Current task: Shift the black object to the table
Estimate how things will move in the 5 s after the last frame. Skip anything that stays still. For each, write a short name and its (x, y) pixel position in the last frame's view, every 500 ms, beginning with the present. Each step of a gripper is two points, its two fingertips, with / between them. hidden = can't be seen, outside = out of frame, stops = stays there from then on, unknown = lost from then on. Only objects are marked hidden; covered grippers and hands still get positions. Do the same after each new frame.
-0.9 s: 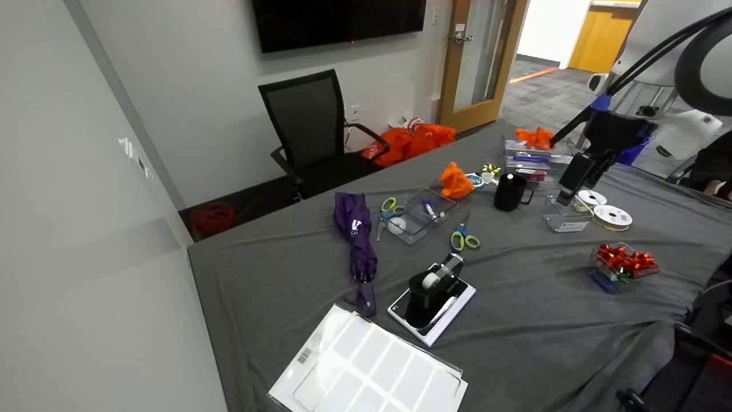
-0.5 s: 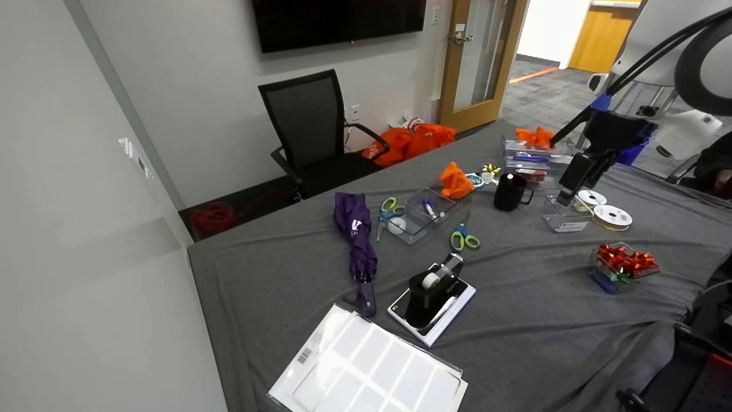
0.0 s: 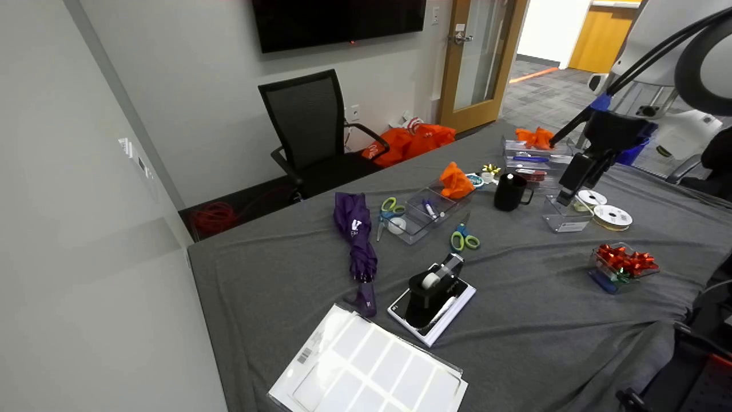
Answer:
gripper: (585, 184)/(563, 200) (585, 184)/(563, 200) (585, 187)/(559, 201) (569, 211)/(529, 218) (544, 224)/(499, 222) (517, 235)/(472, 223) (464, 263)/(427, 242) (437, 282)/(409, 259) (436, 295)/(408, 273) (432, 295)/(411, 278) (432, 294)/(412, 279)

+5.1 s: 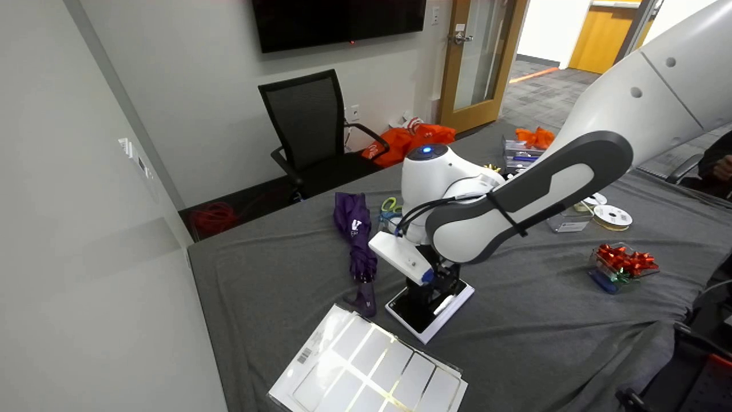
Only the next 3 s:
black tape dispenser: (432, 290) (441, 281) (482, 291) (510, 303) (538, 315) stops
gripper: (432, 294)/(412, 279) (446, 292)/(421, 281) (492, 300)/(461, 296) (536, 312)/(507, 317) (560, 320)/(538, 333) (561, 311)/(540, 328) (565, 299)/(540, 321)

